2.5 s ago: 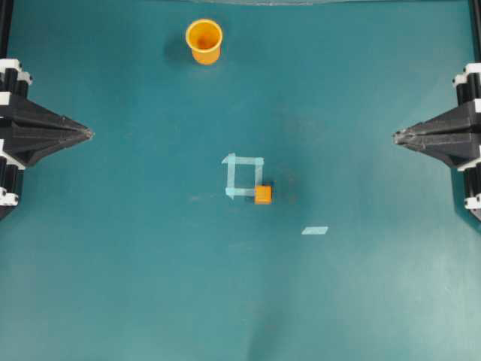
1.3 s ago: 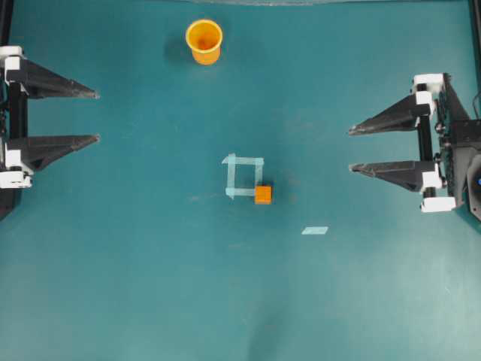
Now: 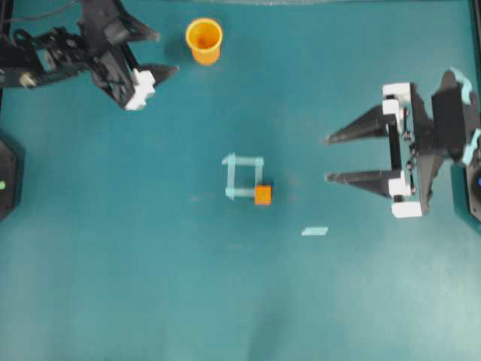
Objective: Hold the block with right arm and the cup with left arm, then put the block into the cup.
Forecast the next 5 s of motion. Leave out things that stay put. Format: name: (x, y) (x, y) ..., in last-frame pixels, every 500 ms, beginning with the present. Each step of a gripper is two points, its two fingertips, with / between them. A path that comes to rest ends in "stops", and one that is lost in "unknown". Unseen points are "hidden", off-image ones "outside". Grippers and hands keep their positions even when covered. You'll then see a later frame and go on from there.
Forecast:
orange cup: (204, 41) (204, 41) (206, 39) (207, 38) (208, 38) (220, 107) (214, 156) (213, 170) (213, 171) (217, 169) (242, 171)
small orange block: (263, 195) (263, 195) (263, 195) (263, 195) (263, 195) (263, 195) (263, 195) (263, 195) (262, 191) (262, 179) (269, 167)
robot's left gripper: (160, 31)/(182, 72) (175, 23)/(198, 59) (190, 25)/(212, 60) (207, 18)/(230, 53) (210, 32)/(227, 60) (230, 96)/(237, 133) (226, 142)/(227, 181) (226, 156)/(224, 196) (226, 157)/(225, 197) (231, 155)/(230, 196) (250, 158)/(249, 198)
robot's right gripper: (331, 188)/(327, 131) (330, 195)/(326, 138) (331, 196)/(326, 139) (331, 196)/(326, 140) (324, 209)/(317, 153) (293, 220)/(287, 170) (272, 217)/(270, 170) (262, 216)/(263, 173) (262, 211)/(264, 175) (261, 200)/(260, 163) (270, 192)/(267, 150)

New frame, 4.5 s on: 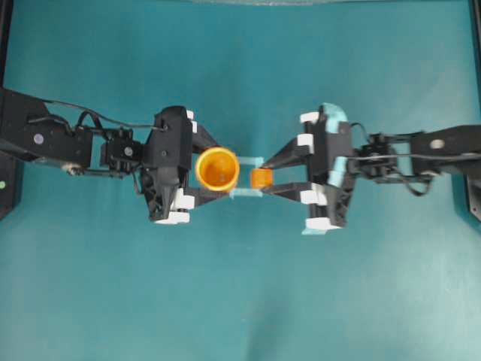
orange cup: (217, 169) (243, 171) (259, 169) stops
small orange block: (262, 178) (269, 167) (265, 168) (262, 161) (258, 171) stops
robot's left gripper: (231, 155)/(230, 196) (251, 158)/(250, 198) (267, 156)/(266, 197) stops
robot's right gripper: (262, 199)/(261, 162) (270, 192)/(267, 150) (265, 191)/(262, 149) (261, 183)/(260, 141) (261, 191)/(259, 133) stops

